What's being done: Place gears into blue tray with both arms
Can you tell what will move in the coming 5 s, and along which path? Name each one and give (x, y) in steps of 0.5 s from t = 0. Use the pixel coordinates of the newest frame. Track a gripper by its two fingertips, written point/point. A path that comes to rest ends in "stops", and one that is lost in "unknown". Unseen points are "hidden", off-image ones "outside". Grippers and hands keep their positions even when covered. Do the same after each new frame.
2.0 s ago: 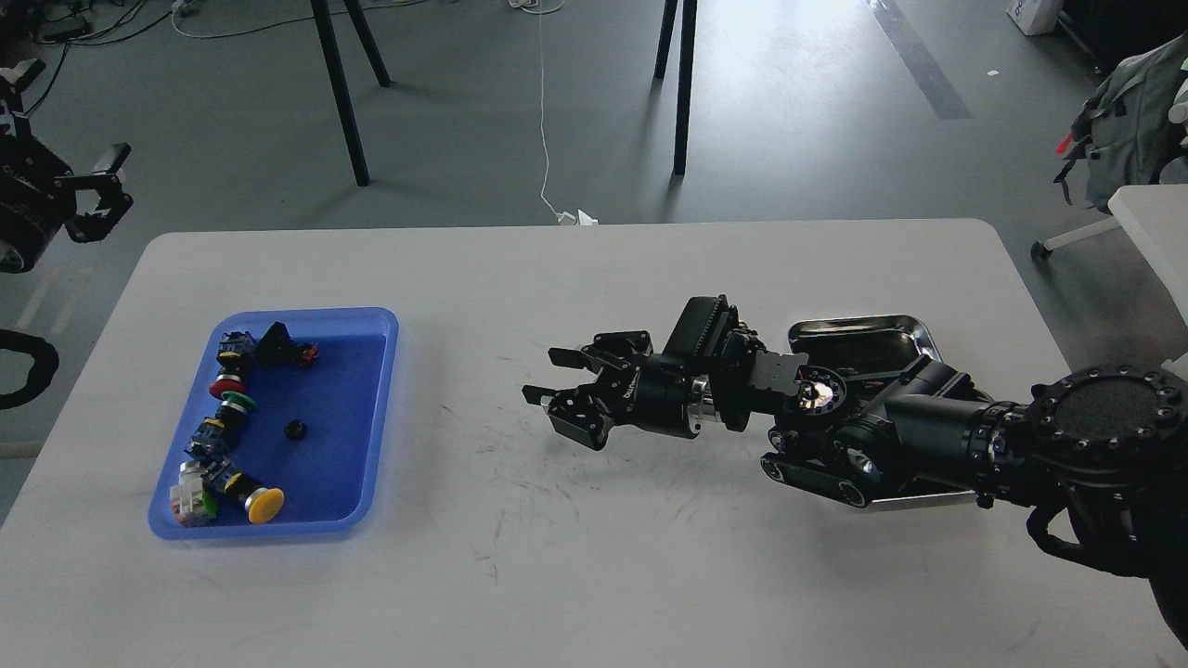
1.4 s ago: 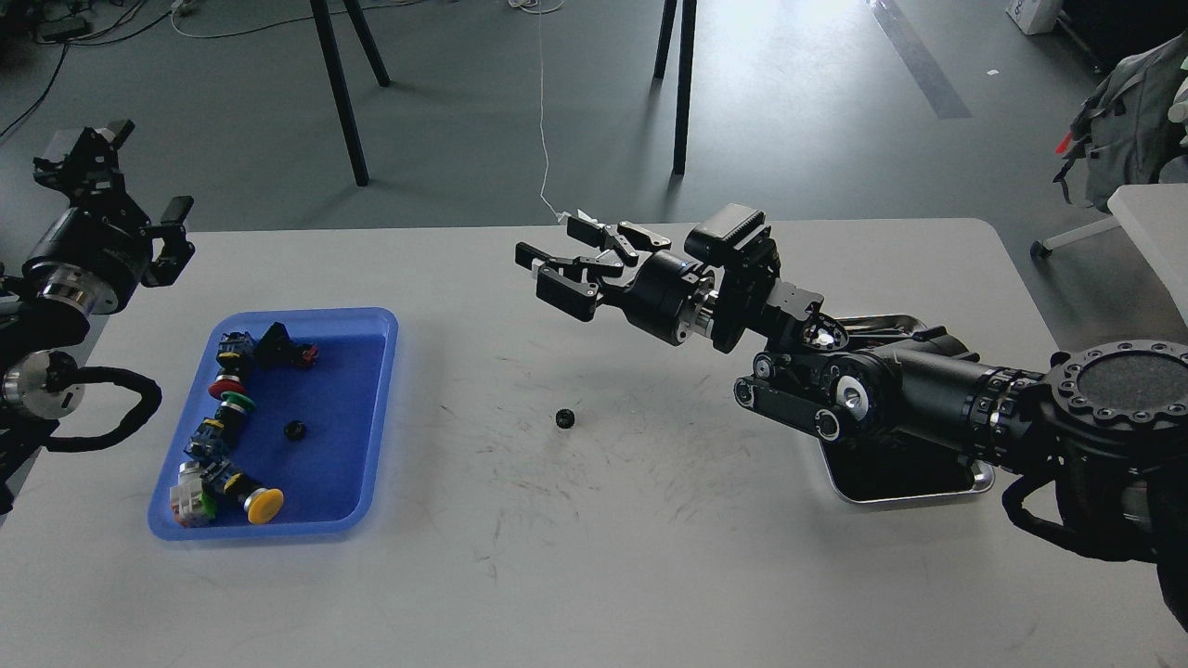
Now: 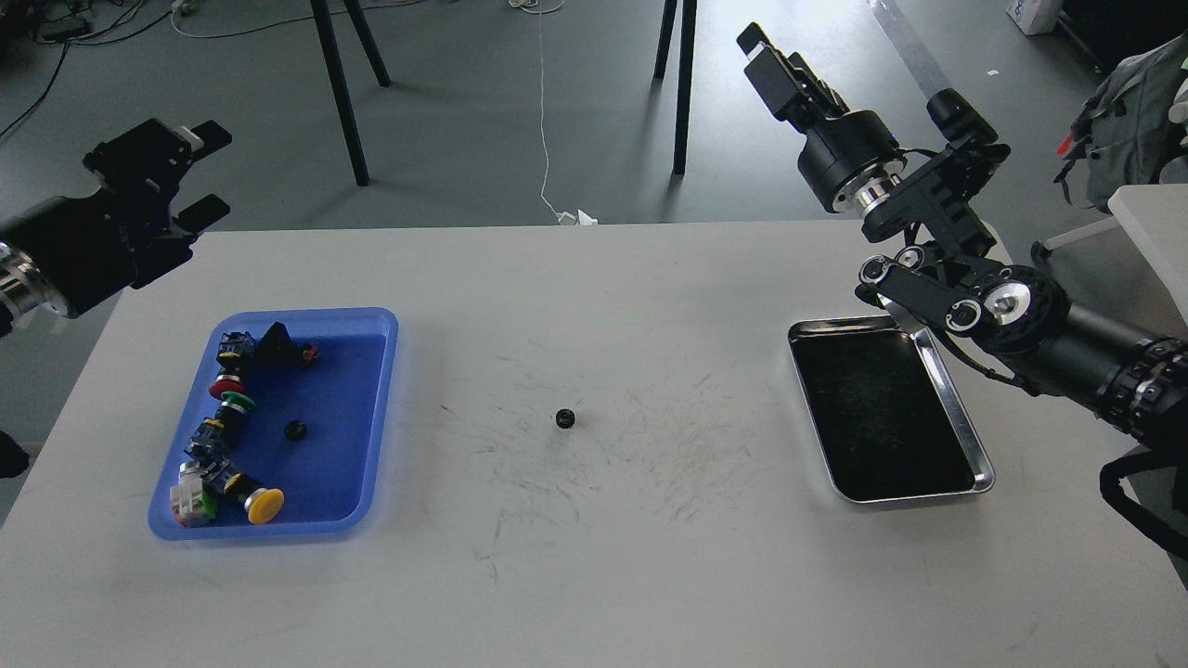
robot's left gripper: (217, 129)/(219, 198) (237, 118)/(231, 181) (377, 198)/(334, 203) (440, 201)/(393, 189) (522, 329)/(482, 282) (558, 408)/(527, 356) (592, 426)/(562, 373) (591, 442)/(560, 394) (587, 438)/(561, 399) (577, 438)/(556, 407) (583, 437)/(564, 410)
robot's right gripper: (747, 36)/(785, 62) (800, 34)/(834, 65) (813, 41)/(846, 73) (835, 41)/(867, 75) (941, 45)/(944, 106) (951, 58)/(944, 124) (971, 84)/(957, 150) (981, 94)/(965, 159) (974, 98)/(960, 163) stops

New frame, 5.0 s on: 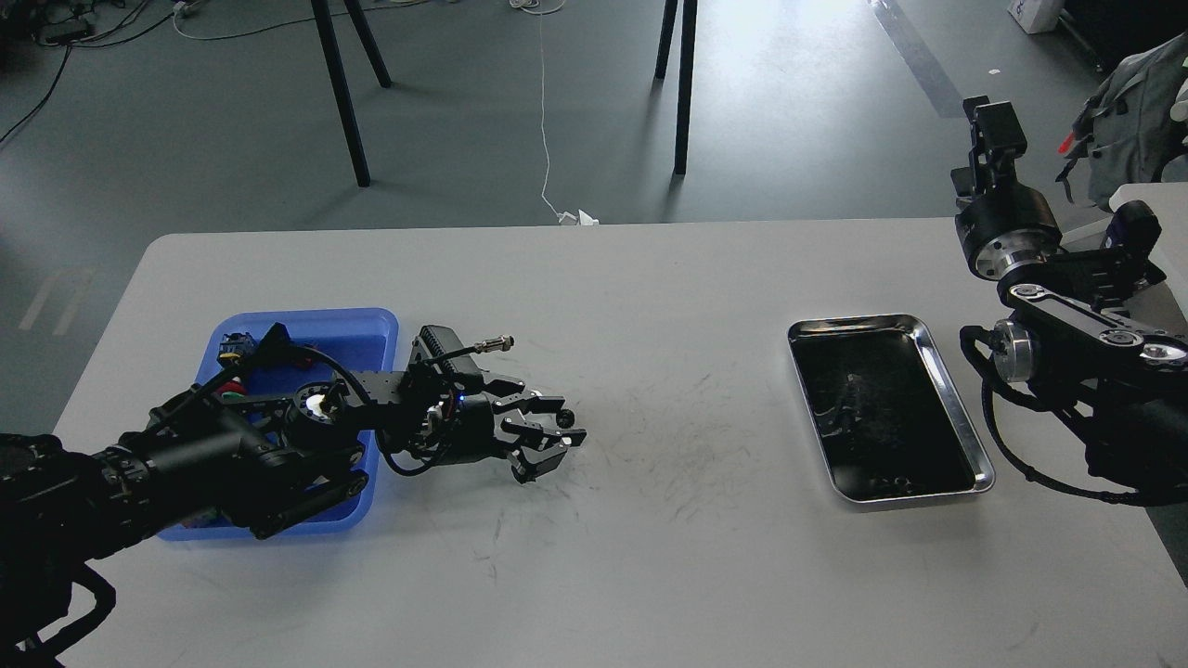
small black gear: (564, 417) (564, 417) (566, 416) (482, 374) (393, 340) (327, 352) (313, 365) (328, 394) stops
robot's left gripper: (583, 436)/(564, 410) (577, 425)/(563, 406) (579, 420)/(569, 406) (536, 386)/(526, 373) (401, 342)/(389, 329) (332, 350)/(320, 337) (323, 368)/(309, 354) (324, 381)/(306, 364) (313, 328)/(276, 307) (261, 226)/(222, 245) (207, 118)/(204, 181)
robot's right gripper: (974, 102)/(961, 166) (972, 106)/(960, 170) (972, 109)/(961, 172) (974, 115)/(963, 178) (969, 118)/(958, 181) (967, 121)/(956, 183) (963, 125)/(954, 187) (963, 124)/(954, 186) (956, 118)/(947, 181) (923, 99)/(913, 164) (891, 88)/(879, 155)

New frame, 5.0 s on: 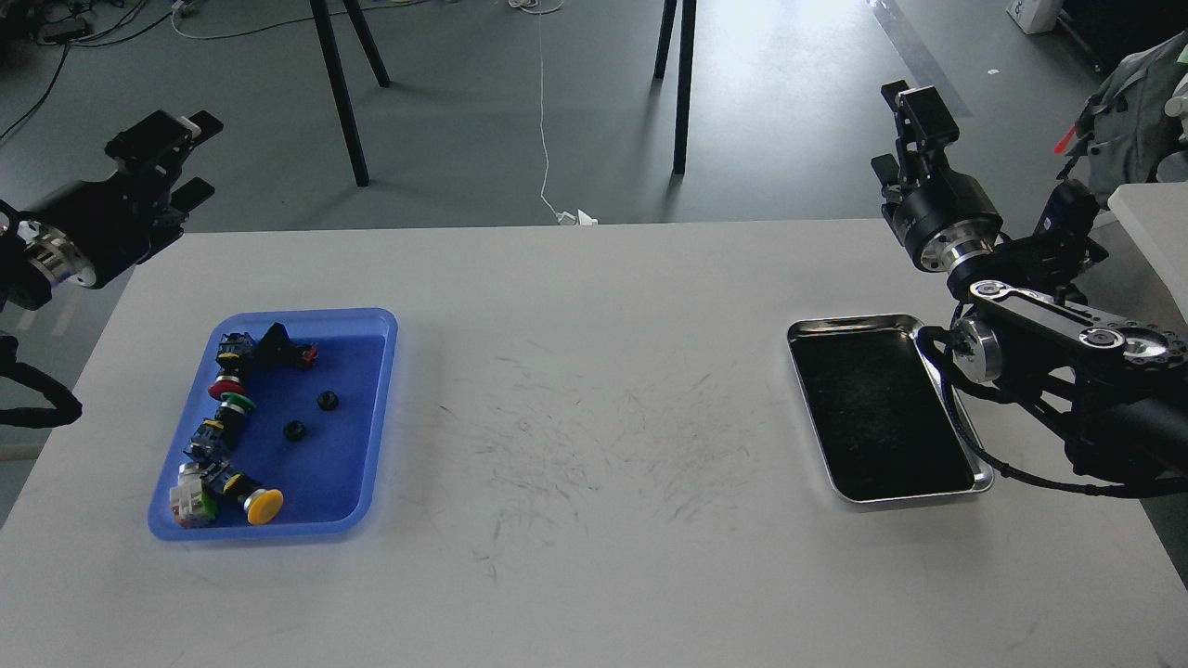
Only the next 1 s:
robot's left gripper: (207, 120)/(204, 183) (260, 134)/(262, 199) (210, 42)/(263, 121)
robot's right gripper: (892, 88)/(881, 155) (861, 76)/(842, 147) (867, 48)/(824, 125)

